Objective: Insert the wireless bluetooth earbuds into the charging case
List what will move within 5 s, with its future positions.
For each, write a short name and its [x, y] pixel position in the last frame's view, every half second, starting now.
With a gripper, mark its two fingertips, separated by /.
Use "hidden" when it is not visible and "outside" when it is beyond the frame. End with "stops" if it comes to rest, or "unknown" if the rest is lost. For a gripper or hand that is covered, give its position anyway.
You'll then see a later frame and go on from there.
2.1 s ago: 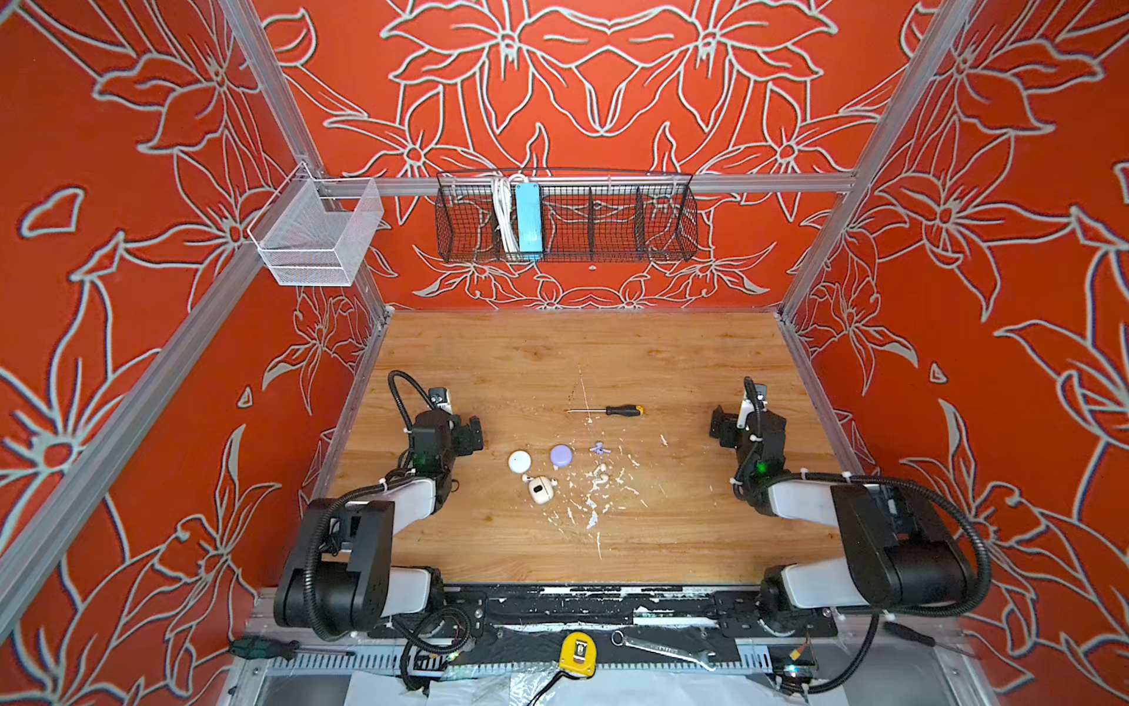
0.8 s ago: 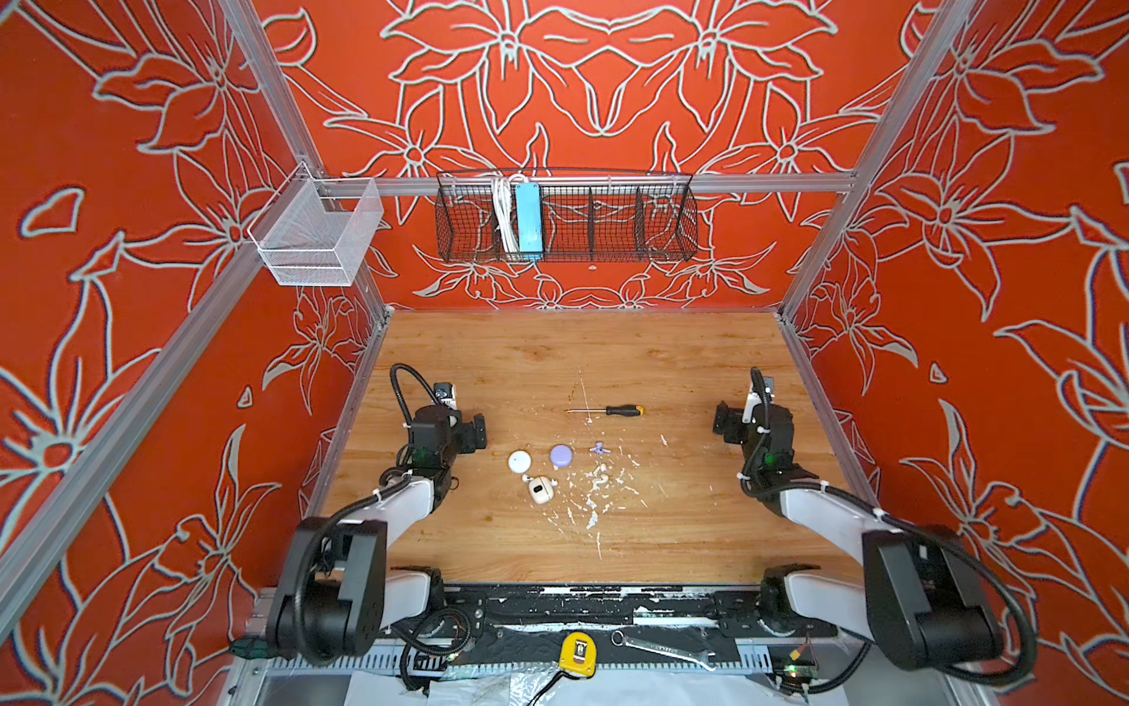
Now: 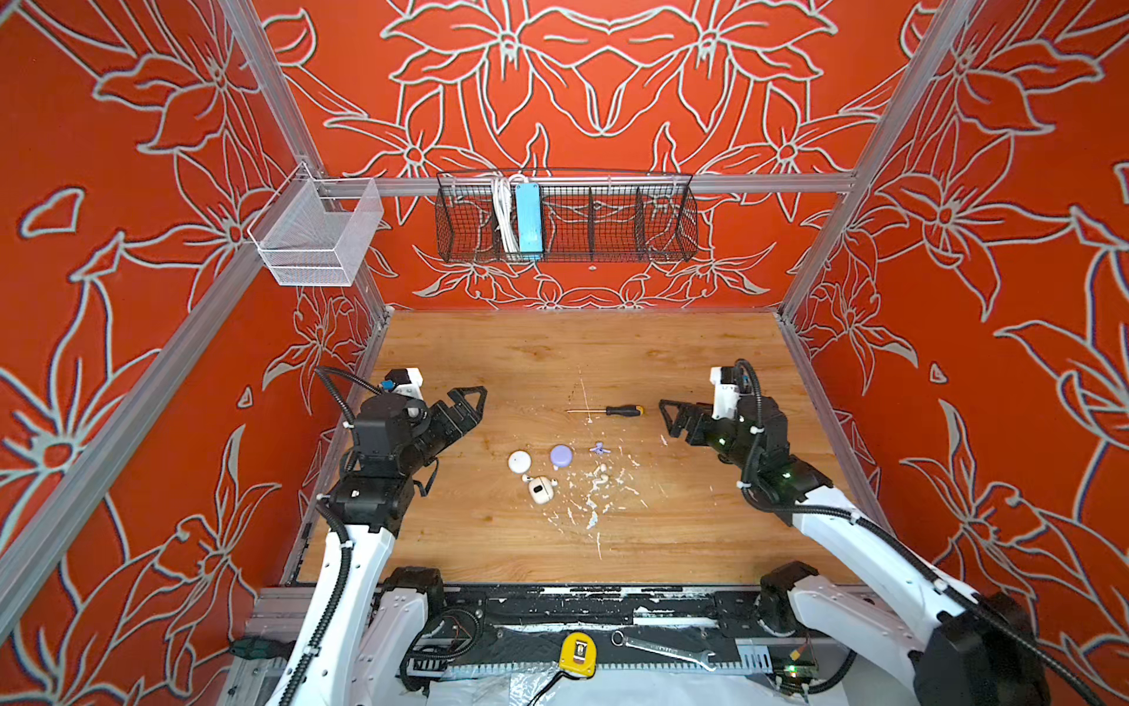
white charging case: [542, 489] [542, 489] [542, 489] hidden hidden hidden hidden hidden [564, 472] [568, 463] [559, 466]
left gripper: [483, 390]/[453, 392] [483, 420]/[466, 408] [474, 444]/[470, 420] [473, 445]/[469, 420] [473, 445]/[468, 419] [473, 445]/[468, 418] [473, 445]/[468, 418] [481, 431]/[465, 415] [501, 430]/[475, 427] [523, 469]/[508, 457] [550, 489]/[540, 473]
right gripper: [672, 436]/[660, 402] [596, 490]/[583, 460] [540, 530]/[537, 504] [532, 522]/[536, 495] [530, 514]/[539, 488] [531, 509]/[541, 486] [532, 506]/[543, 484] [542, 499]/[553, 479] [560, 484]/[571, 463] [563, 475]/[575, 452] [556, 478]/[564, 452]

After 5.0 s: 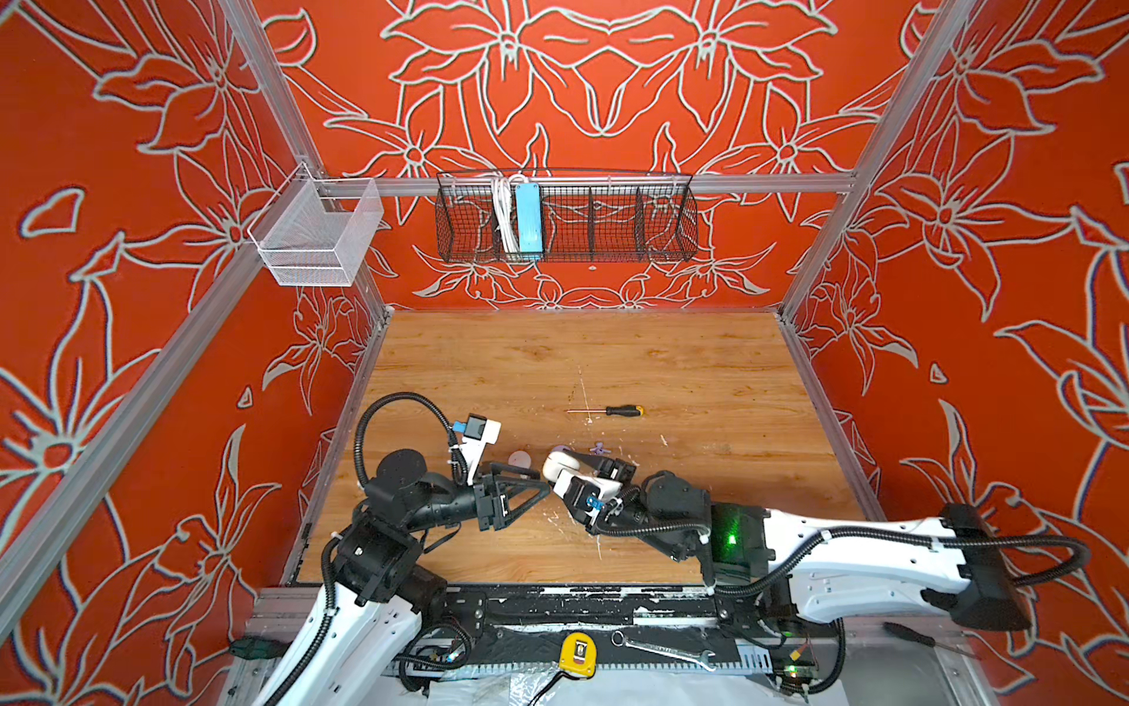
white charging case: [559, 466] [556, 463] [557, 462] [562, 458] [563, 452] [558, 434] [575, 456] [583, 479] [587, 489] stops
left gripper: [550, 489]/[540, 473] [549, 484]/[549, 469] [549, 481]/[553, 467] [556, 478]/[559, 465] [560, 467]/[562, 458] [564, 445]/[559, 437] [580, 465]/[575, 458] [587, 489]/[581, 481] [590, 500]/[585, 491] stops
right gripper: [556, 478]/[564, 452] [553, 475]/[562, 452] [553, 474]/[562, 451] [558, 471]/[567, 448] [566, 469]/[579, 444] [589, 474]/[623, 432] [598, 456]/[622, 431] [593, 487]/[611, 450] [591, 500]/[610, 460] [590, 500]/[605, 461] [589, 498]/[599, 468]

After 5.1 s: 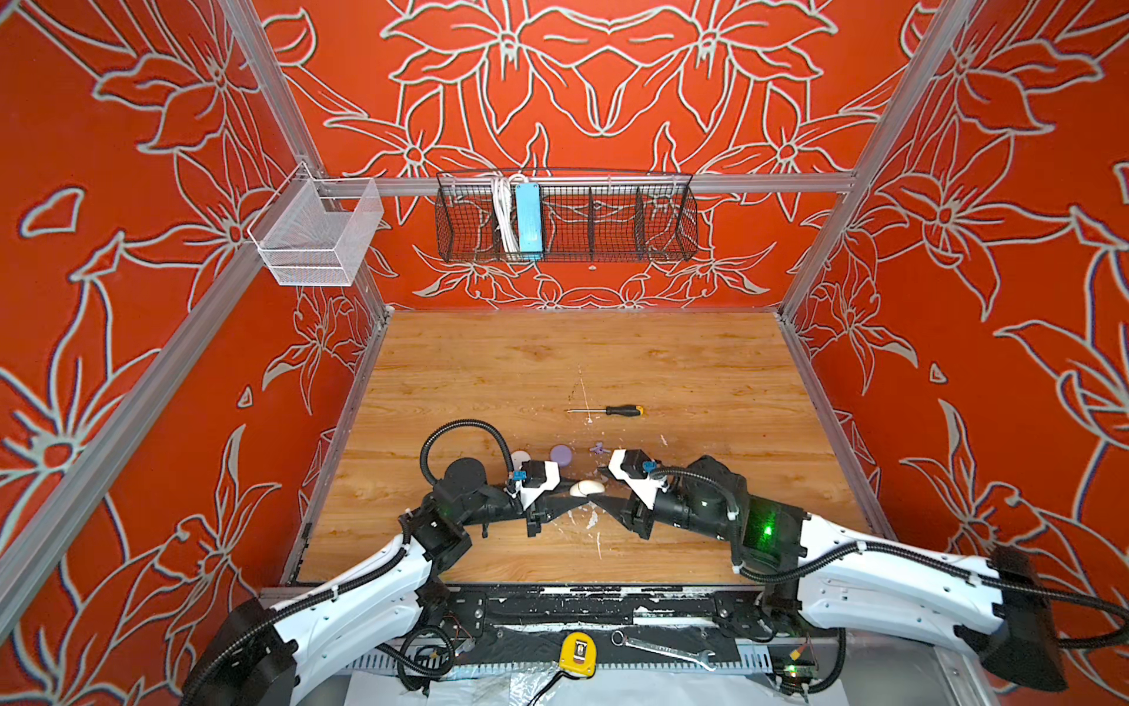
white charging case: [587, 487] [584, 487] [587, 496] [583, 489] [563, 463] [557, 467] [552, 471] [547, 476] [549, 482] stops
left gripper: [591, 499]/[586, 491] [587, 498]/[582, 489] [591, 512]/[584, 494] [587, 505]/[579, 488] [569, 477]/[560, 465] [564, 482]/[553, 470] [559, 487]/[545, 475] [556, 492]/[540, 479] [556, 499]/[542, 485] stops
right gripper: [589, 498]/[598, 469] [589, 496]/[598, 473] [595, 489]/[599, 470] [595, 485]/[610, 459] [598, 471]/[626, 438] [599, 477]/[616, 447] [599, 484]/[606, 455] [599, 489]/[598, 463] [598, 489]/[596, 464] [589, 489]/[591, 464] [598, 491]/[597, 467]

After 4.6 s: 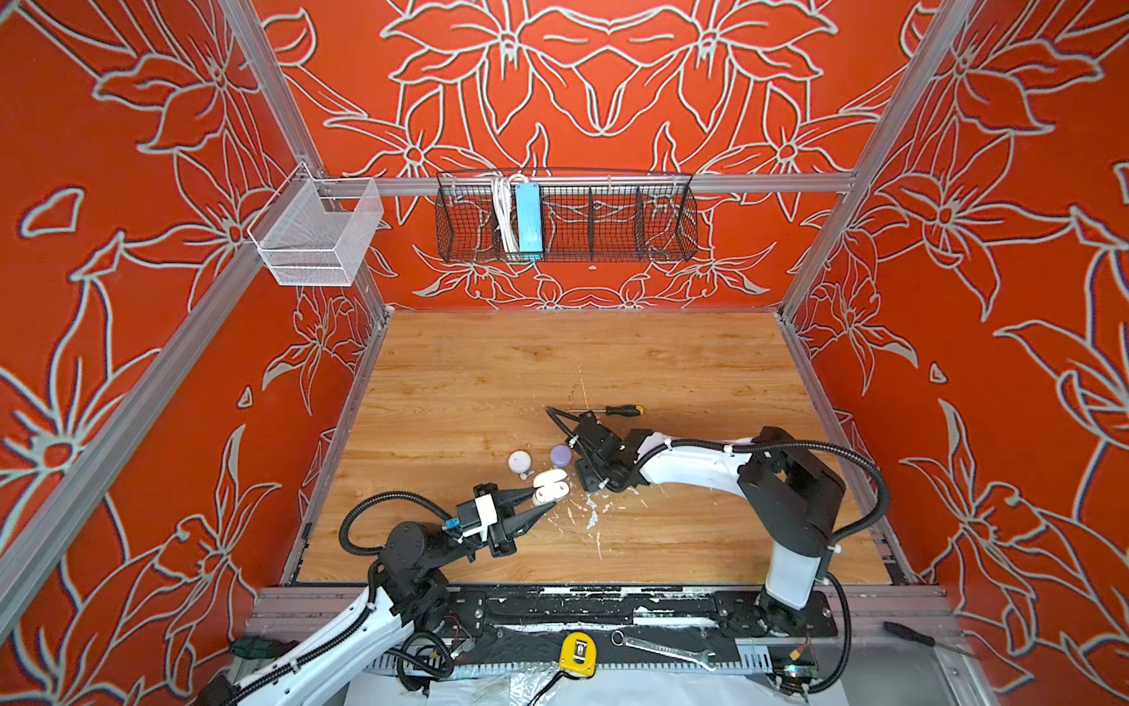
white earbud: hidden hidden hidden hidden hidden hidden hidden hidden hidden [589, 444] [568, 464]
right gripper: [589, 487]/[591, 464] [601, 492]/[599, 468] [608, 495]/[603, 471] [601, 491]/[598, 470] [599, 488]/[598, 472] [599, 485]/[599, 473] [603, 484]/[602, 472] [609, 484]/[606, 471] [607, 486]/[606, 472] [583, 446]/[597, 441] [562, 468]/[574, 458]

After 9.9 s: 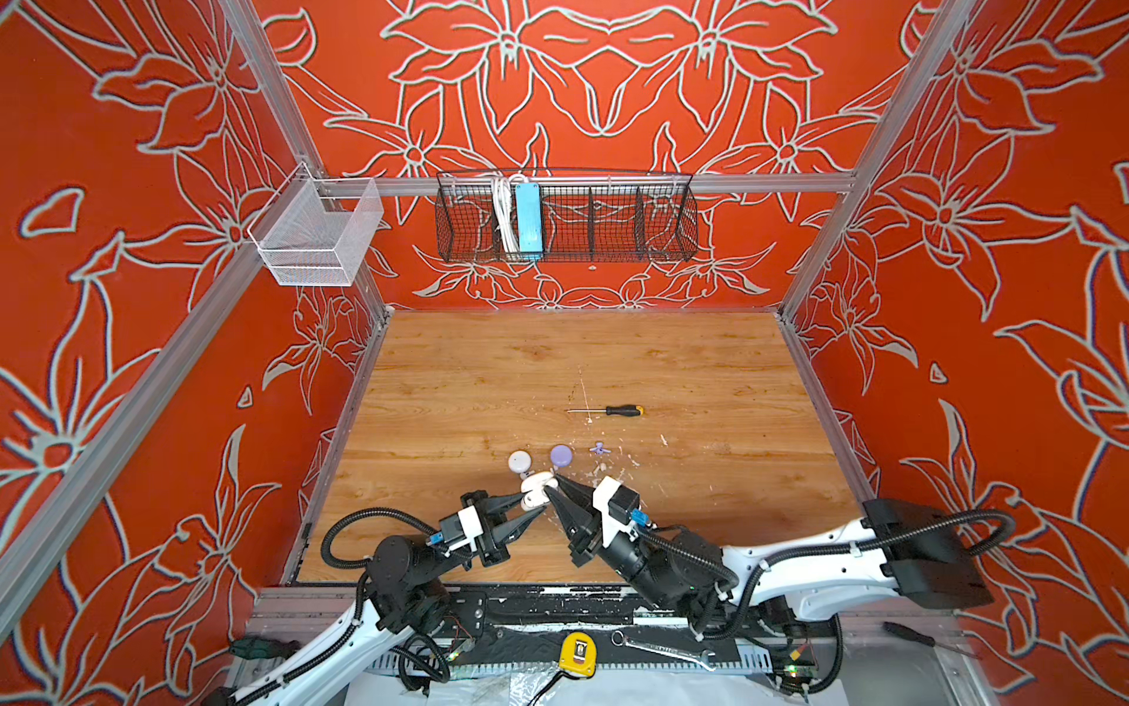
white charging case: [536, 489] [536, 490] [536, 490] [534, 489] [531, 486] [528, 485] [553, 498] stops
left gripper: [545, 507]/[529, 492] [544, 507]/[528, 493] [544, 508]/[528, 494] [541, 506]/[525, 493] [537, 503]/[521, 491] [535, 502]/[519, 489] [559, 513]/[545, 500] stops
right gripper: [543, 487]/[556, 475] [543, 487]/[556, 475] [543, 487]/[556, 475] [540, 495]/[555, 481] [535, 507]/[554, 489] [539, 517]/[560, 491] [569, 537]/[584, 501] [574, 533]/[587, 504] [575, 525]/[587, 505] [572, 518]/[586, 501] [570, 512]/[584, 496]

